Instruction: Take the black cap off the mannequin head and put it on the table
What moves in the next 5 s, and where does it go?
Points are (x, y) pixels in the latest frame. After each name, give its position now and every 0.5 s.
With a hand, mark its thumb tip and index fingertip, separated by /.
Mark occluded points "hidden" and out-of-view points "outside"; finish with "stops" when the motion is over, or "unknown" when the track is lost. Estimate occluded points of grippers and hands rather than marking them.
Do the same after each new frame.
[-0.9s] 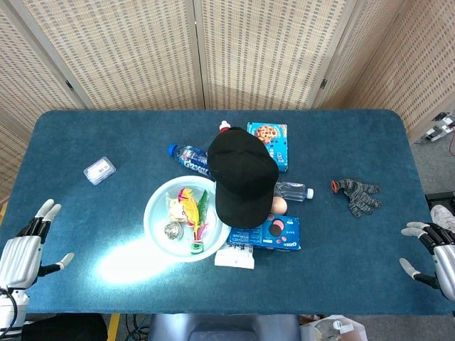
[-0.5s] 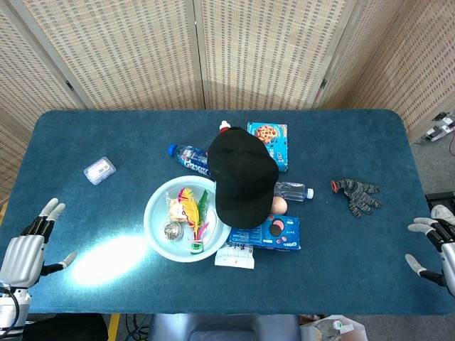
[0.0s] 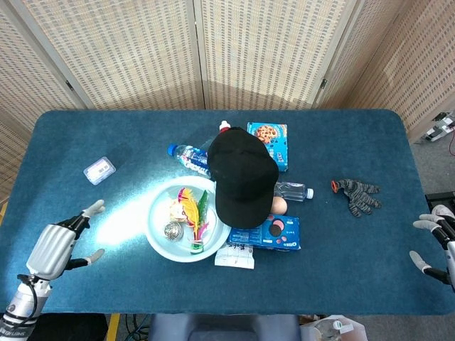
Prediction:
black cap: (242, 176) (242, 176) (242, 176) (242, 176) (242, 176) (242, 176) (242, 176) (243, 176) (242, 174) (241, 173) (242, 160)
brown egg: (277, 206) (277, 206) (277, 206) (277, 206) (277, 206) (277, 206) (277, 206) (277, 206) (279, 206) (289, 208) (290, 208)
left robot hand: (103, 251)/(104, 209) (154, 251)/(173, 225) (195, 251)/(212, 234) (218, 241)/(234, 225) (229, 234)/(245, 217) (232, 229)/(248, 210) (236, 229)/(252, 210) (237, 226)/(253, 205) (235, 221)/(249, 201) (232, 217)/(240, 203) (241, 199)/(245, 183)
right robot hand: (411, 252)/(414, 224) (412, 254)/(415, 226) (414, 256)/(418, 228) (419, 258)/(424, 230) (426, 260)/(431, 232) (431, 262)/(436, 234) stops

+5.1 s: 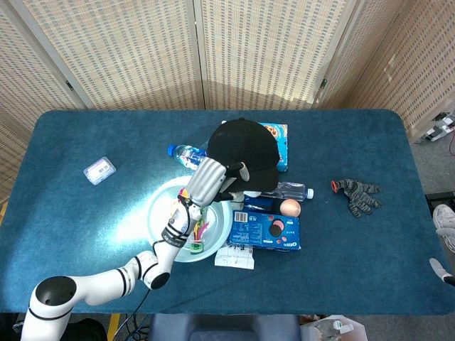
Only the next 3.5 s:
black cap: (242, 156) (241, 151) (230, 138) (200, 131) (154, 138) (141, 150) (133, 160) (129, 169)
left robot hand: (243, 195)/(247, 178) (243, 184)/(248, 171) (229, 155)/(230, 144) (196, 137)/(195, 127) (149, 142)/(148, 133) (135, 159)/(134, 153) (121, 178)/(121, 169) (107, 194)/(108, 165)

